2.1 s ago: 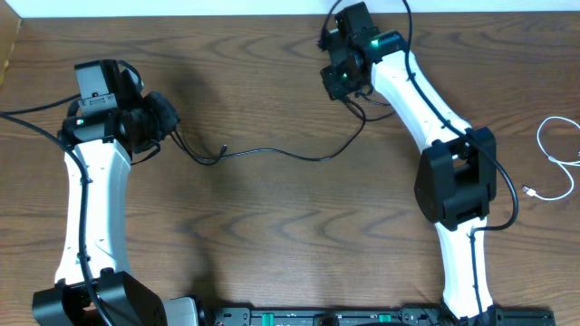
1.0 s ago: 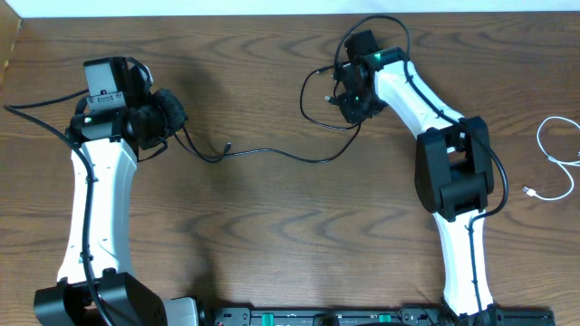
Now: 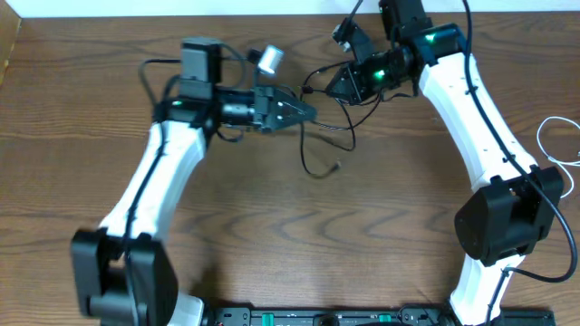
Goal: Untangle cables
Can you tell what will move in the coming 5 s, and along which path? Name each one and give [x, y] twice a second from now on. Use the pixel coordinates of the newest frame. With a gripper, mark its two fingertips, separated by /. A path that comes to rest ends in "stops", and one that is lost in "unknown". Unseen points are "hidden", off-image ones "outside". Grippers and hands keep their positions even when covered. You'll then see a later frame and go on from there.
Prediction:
long black cable: [328, 136] [333, 149] [339, 161] [321, 162] [303, 162] [285, 163] [285, 163] [290, 131] [480, 89] [524, 120] [532, 123]
robot's left gripper: [317, 115]/[317, 115] [319, 141]/[324, 119] [292, 144]/[307, 119] [202, 172]/[243, 163] [136, 164]/[174, 140] [117, 168]/[147, 134] [118, 167]/[148, 133] stops
robot's right gripper: [331, 92]/[331, 92] [345, 96]/[345, 96] [331, 104]/[337, 103] [310, 105]/[332, 101] [265, 135]/[287, 126] [245, 161]/[260, 139] [238, 147]/[247, 131] [285, 84]/[285, 84] outside outside outside

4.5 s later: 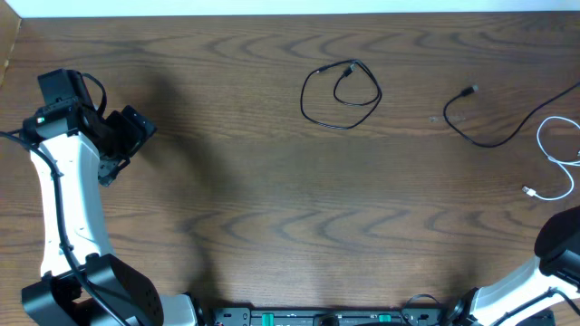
long black cable: [524, 120] [532, 123] [540, 125] [547, 120] stops
short black cable: [342, 93] [342, 93] [342, 93] [342, 93] [342, 93] [342, 93] [342, 93] [345, 100] [372, 110] [412, 120] [453, 129]
robot's left gripper: [120, 166]/[150, 131] [121, 165]/[151, 131] [121, 165]/[151, 131] [121, 165]/[151, 131] [139, 155]/[171, 124] stops
robot's right gripper: outside outside outside [539, 8]/outside [386, 62]/[415, 60] [367, 98]/[386, 98] [369, 94]/[383, 96] [379, 100]/[383, 101] [394, 116]/[394, 116] [434, 82]/[434, 82] outside

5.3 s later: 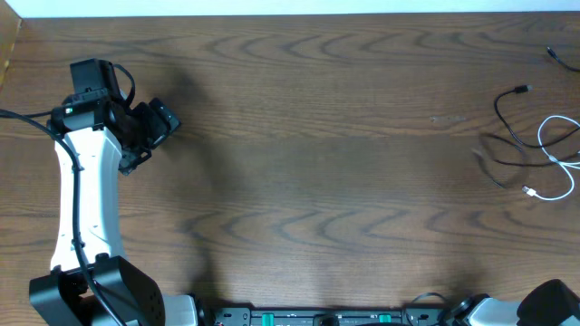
short black cable: [520, 161] [570, 196] [566, 199] [565, 201] [565, 203] [565, 204] hidden [565, 204] stops
white cable: [557, 159] [561, 144] [561, 144] [561, 144] [561, 144] [561, 144] hidden [561, 144] stops
robot's right gripper: outside outside outside [466, 75]/[498, 91] [435, 108]/[484, 104] [445, 114]/[498, 108] [417, 105]/[471, 83] [425, 139]/[485, 119] [419, 173]/[474, 161] [413, 188]/[463, 177] [413, 188]/[463, 177]

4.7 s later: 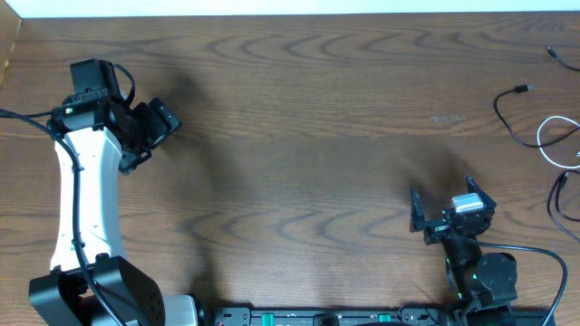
robot's left gripper: [142, 154]/[174, 124] [142, 154]/[174, 124] [142, 154]/[174, 124] [132, 148]/[166, 117] [137, 115]/[176, 98] [154, 143]/[202, 139] [160, 174]/[208, 173] [160, 185]/[209, 184] stops

